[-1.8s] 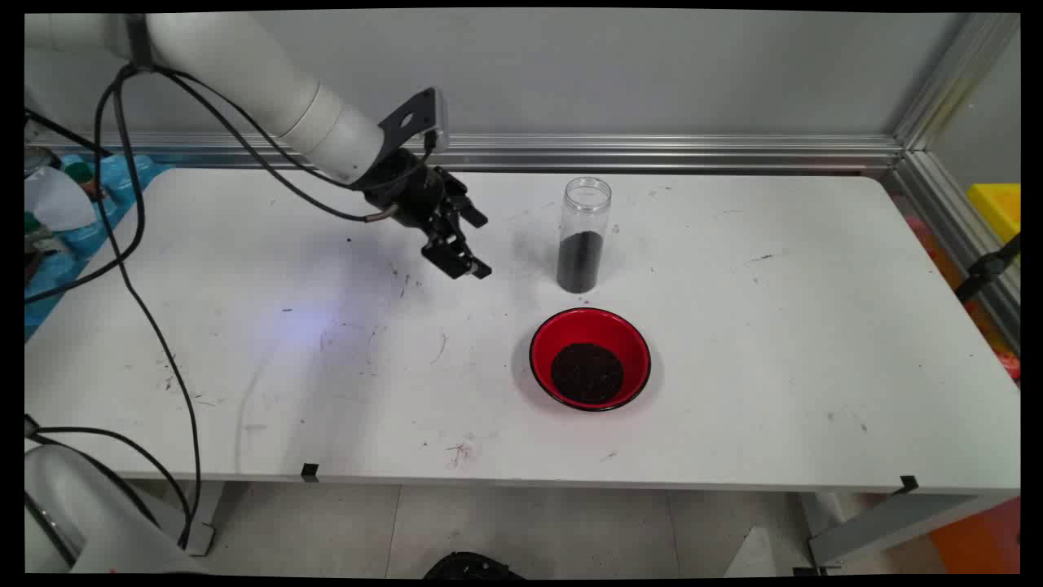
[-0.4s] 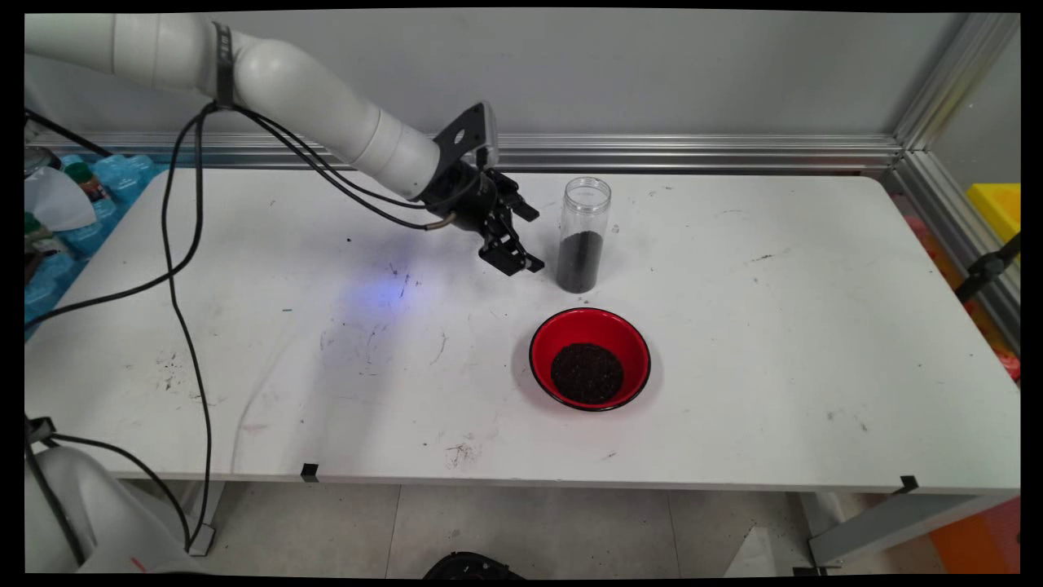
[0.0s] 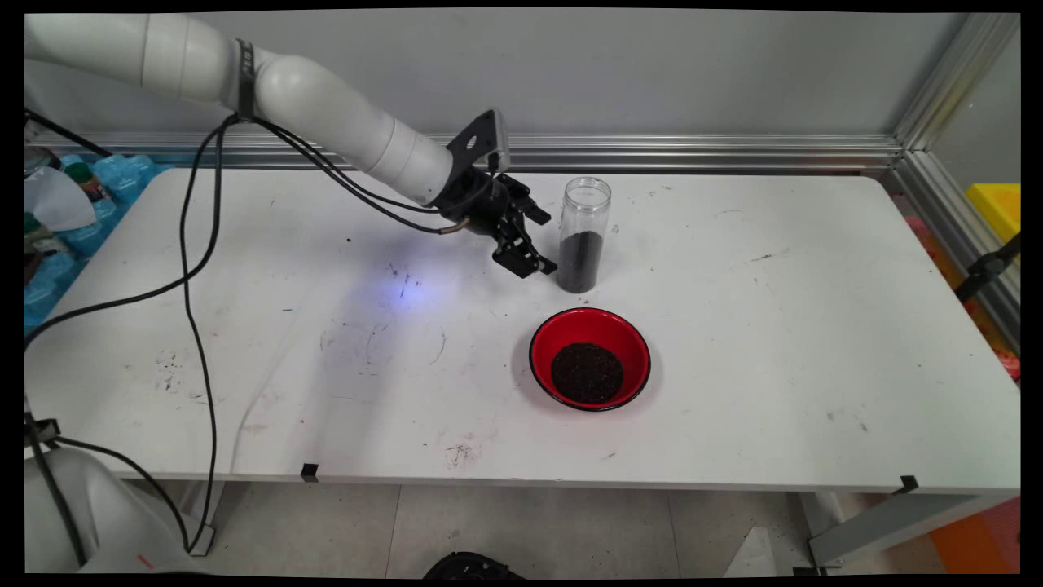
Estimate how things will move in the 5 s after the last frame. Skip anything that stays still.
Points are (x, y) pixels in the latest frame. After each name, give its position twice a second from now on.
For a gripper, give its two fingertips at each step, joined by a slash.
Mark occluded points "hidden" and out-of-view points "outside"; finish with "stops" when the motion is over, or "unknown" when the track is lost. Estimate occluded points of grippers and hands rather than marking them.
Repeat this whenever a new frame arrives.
clear jar with dark granules: (582, 236) (582, 236) (582, 236) (582, 236) (583, 236) (585, 235) (586, 227) (588, 220) (590, 206) (596, 179) (600, 155)
black robot gripper: (552, 269)/(548, 218) (566, 274)/(558, 225) (574, 277)/(567, 230) (579, 279)/(573, 232) (585, 281)/(579, 235) (588, 282)/(584, 239) (589, 275)/(586, 235) (590, 268)/(589, 232) (591, 256)/(592, 222) (597, 232)/(598, 195) (599, 210)/(601, 171)

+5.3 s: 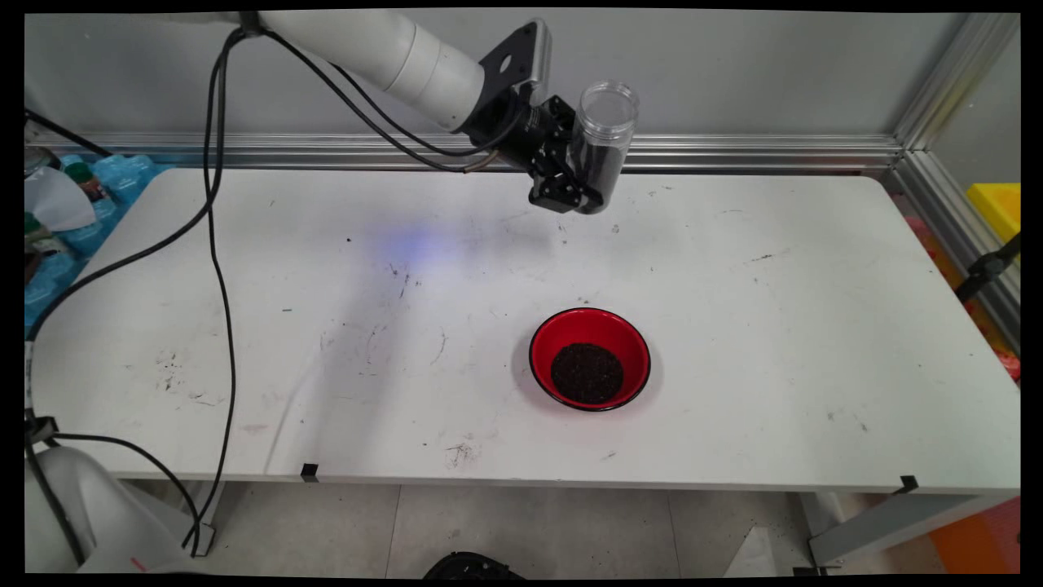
clear jar with dark granules: (600, 147) (596, 154) (590, 165) (591, 180) (600, 196) (602, 208) (602, 215) (593, 212) (612, 211) (621, 219) (623, 228)
black robot gripper: (596, 202)/(601, 163) (590, 205)/(599, 156) (585, 206)/(605, 151) (587, 204)/(613, 157) (603, 206)/(629, 167) (610, 210)/(634, 175) (613, 214)/(636, 180) (605, 210)/(626, 177) (625, 207)/(647, 176) (635, 213)/(658, 183) (640, 220)/(661, 192)

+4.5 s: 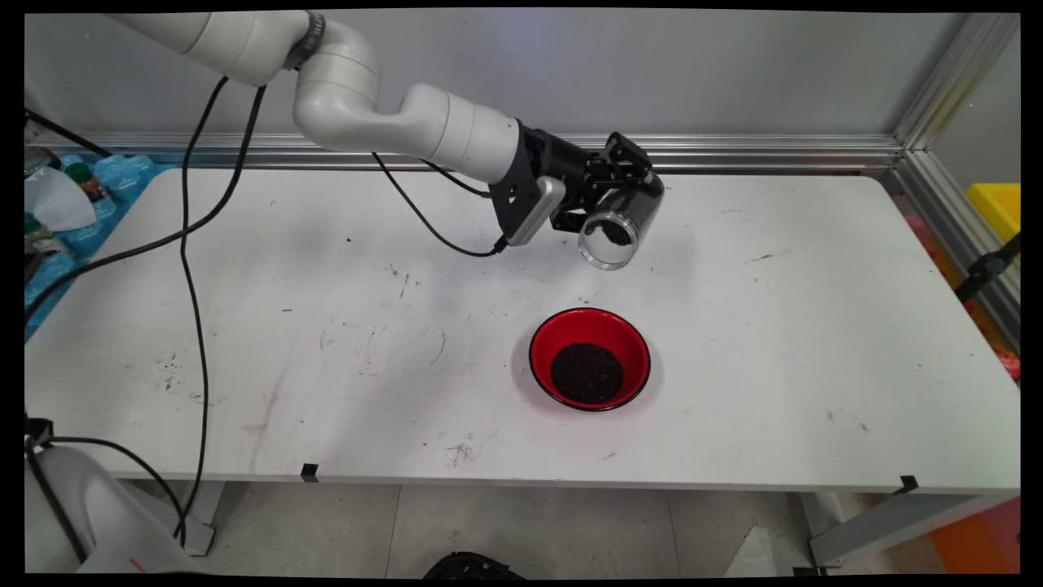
clear jar with dark granules: (621, 220) (624, 229) (626, 238) (629, 245) (630, 248) (626, 249) (618, 253) (619, 256) (624, 256) (629, 255) (634, 255)
black robot gripper: (636, 214)/(658, 184) (640, 221)/(661, 193) (644, 227)/(664, 202) (648, 233)/(668, 208) (649, 235)/(669, 210) (645, 236)/(664, 212) (637, 240)/(657, 215) (640, 241)/(660, 218) (645, 240)/(664, 218) (651, 238)/(670, 218) (657, 236)/(675, 217)

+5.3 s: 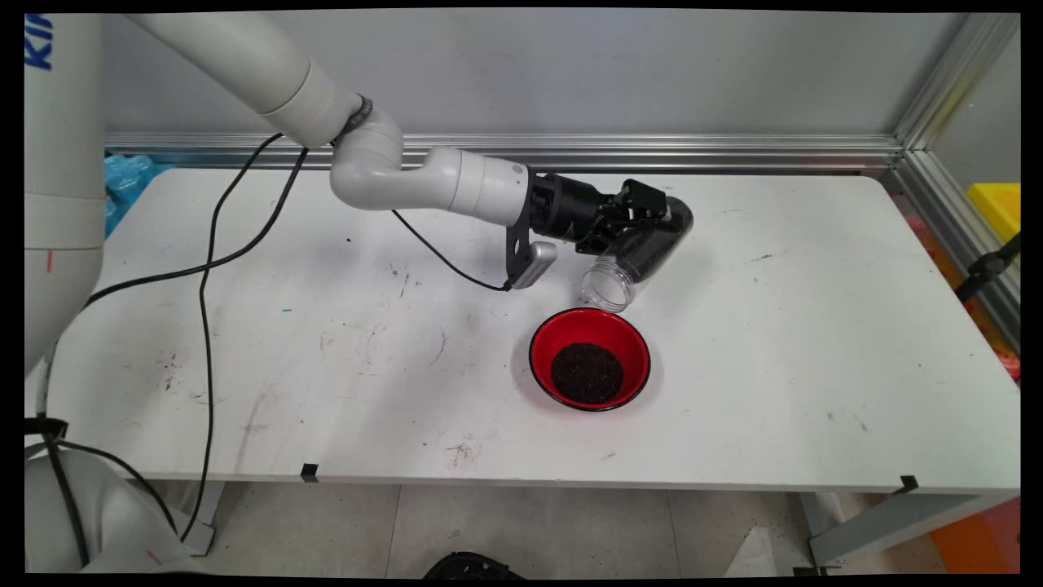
clear jar with dark granules: (637, 254) (640, 254) (643, 255) (644, 255) (647, 253) (655, 246) (661, 241) (665, 238) (665, 241) (665, 247) (666, 253)
black robot gripper: (662, 235)/(680, 217) (666, 235)/(683, 218) (670, 235)/(686, 221) (673, 234)/(689, 221) (678, 229)/(693, 218) (687, 221)/(700, 212) (694, 214)/(707, 206) (699, 209)/(711, 203) (701, 213)/(712, 208) (703, 218)/(714, 215) (704, 224)/(715, 221)

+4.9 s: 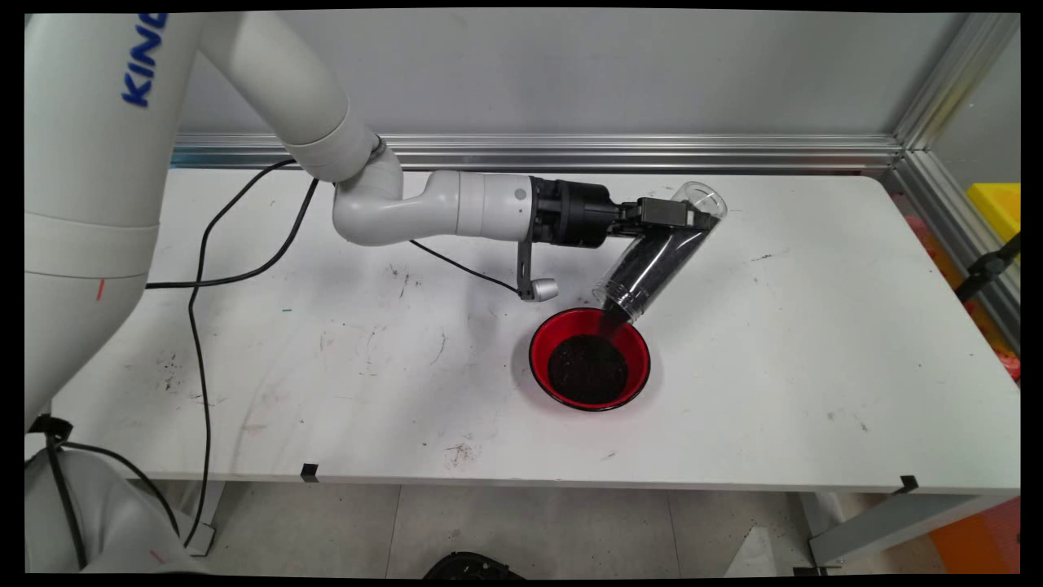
clear jar with dark granules: (667, 253) (665, 255) (659, 257) (654, 256) (651, 252) (647, 246) (646, 229) (653, 201) (668, 168) (687, 136) (730, 81)
black robot gripper: (704, 223)/(715, 220) (703, 227)/(714, 224) (697, 230)/(708, 225) (689, 230)/(701, 222) (682, 228)/(694, 215) (675, 225)/(689, 207) (666, 217)/(686, 190) (670, 199)/(694, 164) (681, 177)/(707, 135) (700, 161)/(724, 112) (743, 132)/(755, 78)

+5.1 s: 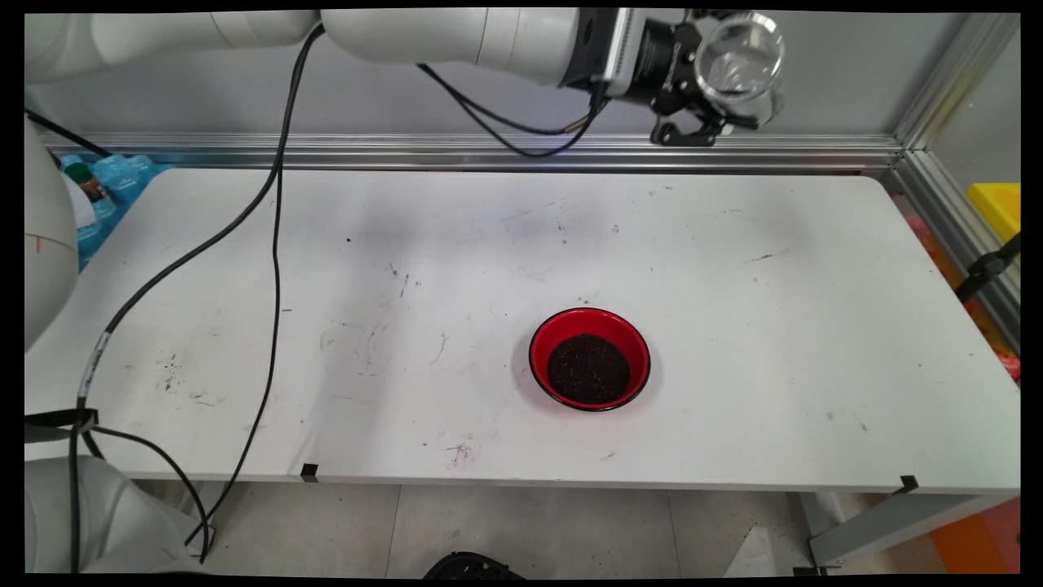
clear jar with dark granules: (741, 67) (740, 67) (711, 102) (679, 130) (641, 157) (616, 177) (605, 196) (595, 216) (592, 224) (588, 232) (586, 238)
black robot gripper: (755, 124)/(763, 69) (748, 126)/(751, 76) (713, 163)/(718, 114) (674, 192)/(676, 148) (638, 216)/(637, 176) (618, 231)/(614, 195) (608, 247)/(605, 212) (598, 264)/(596, 230) (595, 272)/(592, 239) (591, 278)/(589, 245) (588, 283)/(586, 251)

